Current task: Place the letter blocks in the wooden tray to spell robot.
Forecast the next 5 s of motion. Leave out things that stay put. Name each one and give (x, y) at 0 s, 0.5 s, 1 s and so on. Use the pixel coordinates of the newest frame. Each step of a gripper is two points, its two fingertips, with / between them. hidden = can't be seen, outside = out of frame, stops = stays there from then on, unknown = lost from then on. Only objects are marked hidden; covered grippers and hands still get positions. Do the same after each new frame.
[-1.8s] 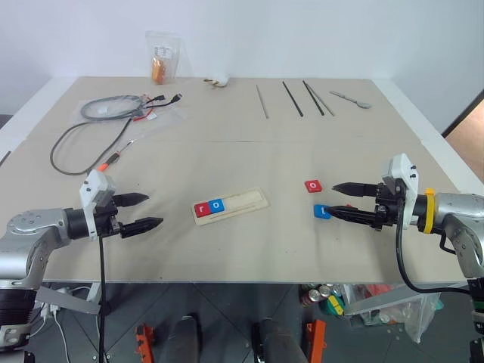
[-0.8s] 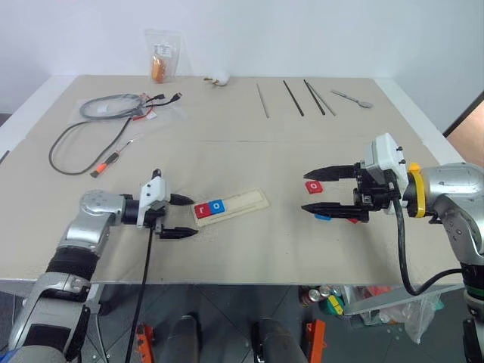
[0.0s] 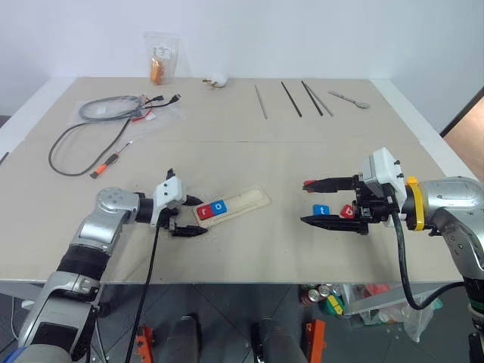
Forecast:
wooden tray: (232, 206) (237, 208) (242, 218) (241, 216) (244, 215) (247, 215) (246, 214) (247, 214) (247, 213) (244, 213) (243, 213)
red letter r block: (205, 212) (210, 212) (213, 218) (212, 214) (216, 212) (218, 211) (218, 209) (219, 209) (219, 208) (215, 208) (214, 208)
blue letter o block: (219, 207) (224, 208) (228, 217) (227, 214) (231, 212) (233, 211) (233, 210) (234, 209) (233, 209) (230, 209) (229, 209)
left gripper: (203, 203)/(209, 231) (207, 202)/(210, 229) (212, 208)/(210, 236) (212, 204)/(207, 231) (216, 201)/(211, 229) (219, 201)/(213, 228) (217, 197)/(212, 225) (214, 186)/(209, 218) (219, 178)/(212, 215) (229, 185)/(221, 225) (226, 185)/(220, 225)
right gripper: (302, 188)/(300, 219) (303, 183)/(300, 215) (306, 188)/(303, 219) (307, 189)/(304, 220) (307, 188)/(303, 219) (307, 188)/(303, 219) (307, 188)/(304, 219) (327, 183)/(320, 211) (358, 187)/(345, 208) (359, 203)/(346, 221) (353, 202)/(341, 215)

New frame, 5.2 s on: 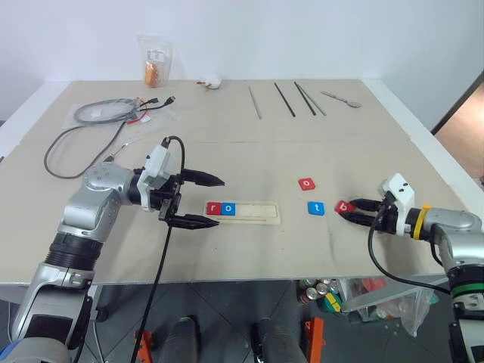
red letter b block: (344, 208) (340, 197) (265, 207) (252, 208) (244, 208) stops
left gripper: (225, 184)/(219, 223) (209, 181)/(206, 218) (193, 195)/(190, 230) (194, 200)/(193, 236) (195, 201)/(195, 236) stops
right gripper: (349, 202)/(339, 213) (343, 192)/(334, 202) (264, 198)/(265, 216) (251, 199)/(250, 216) (243, 200)/(242, 216) (240, 200)/(239, 216) (242, 200)/(241, 215) (244, 181)/(244, 209) (249, 179)/(246, 193) (246, 184)/(244, 188) (246, 194)/(245, 197)

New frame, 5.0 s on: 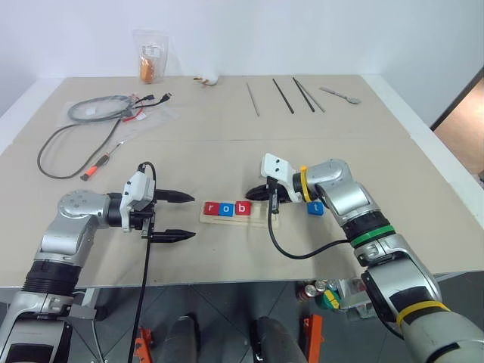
left gripper: (195, 199)/(196, 234) (195, 199)/(196, 234) (195, 199)/(196, 234) (197, 199)/(197, 234) (205, 200)/(204, 237) (214, 200)/(211, 237) (217, 199)/(214, 236) (214, 200)/(213, 237) stops
right gripper: (246, 194)/(245, 197) (244, 199)/(243, 203) (244, 199)/(242, 203) (252, 197)/(249, 202) (300, 170)/(292, 182) (332, 162)/(315, 179) (330, 165)/(310, 183) (320, 173)/(300, 187) (311, 181)/(290, 192) (314, 184)/(299, 193) (318, 187)/(308, 196)

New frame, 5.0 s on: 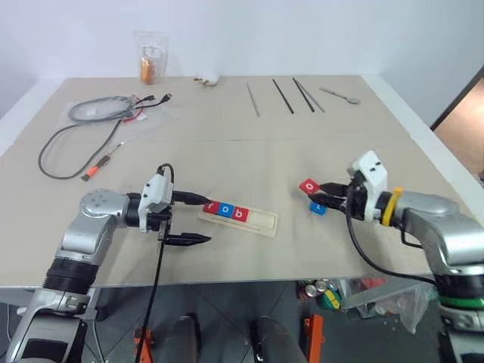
red letter o block: (309, 187) (299, 222) (293, 231) (298, 229) (303, 226) (305, 225) (304, 225) (308, 228) (306, 226) stops
blue letter t block: (318, 208) (315, 204) (315, 205) (315, 205) (315, 205) (315, 205) (314, 205) (317, 208) (311, 210) (308, 208) (303, 204)
left gripper: (212, 202)/(212, 238) (215, 203)/(214, 240) (216, 204)/(215, 240) (219, 205)/(218, 241) (223, 205)/(221, 241) (225, 205)/(222, 241) (221, 204)/(219, 241) (206, 204)/(206, 240) (201, 202)/(201, 239) stops
right gripper: (318, 187)/(308, 196) (309, 221)/(299, 231) (302, 231)/(292, 241) (308, 229)/(296, 238) (313, 226)/(299, 235) (318, 219)/(287, 233) (358, 218)/(340, 242) (324, 202)/(315, 227) (319, 209)/(315, 235) (313, 213)/(310, 240) (305, 211)/(303, 238)

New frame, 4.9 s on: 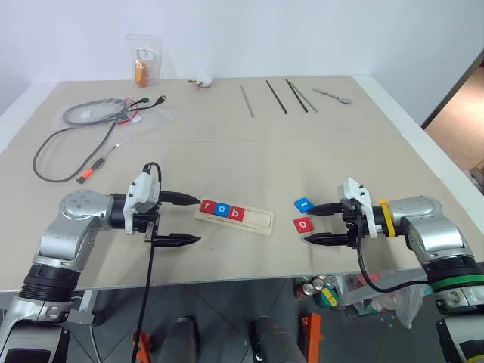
right gripper: (306, 212)/(304, 238) (299, 209)/(298, 237) (298, 209)/(297, 236) (294, 214)/(295, 243) (294, 217)/(294, 235) (284, 209)/(283, 226) (296, 208)/(294, 224) (298, 212)/(297, 226) (298, 212)/(296, 228) (298, 211)/(296, 230) (300, 208)/(295, 236)

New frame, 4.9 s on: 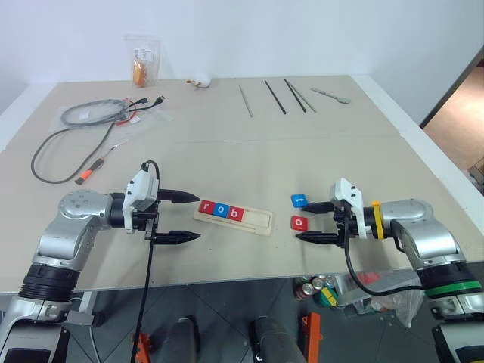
red letter o block: (299, 223) (298, 223) (298, 222) (300, 219) (299, 219) (281, 213) (263, 206) (256, 209) (254, 215) (252, 216) (250, 217)
right gripper: (300, 209)/(295, 236) (299, 207)/(293, 235) (298, 207)/(292, 234) (303, 209)/(297, 226) (306, 213)/(297, 230) (288, 207)/(280, 222) (270, 201)/(263, 215) (262, 203)/(256, 217) (260, 208)/(255, 222) (257, 208)/(252, 224) (255, 209)/(250, 225)

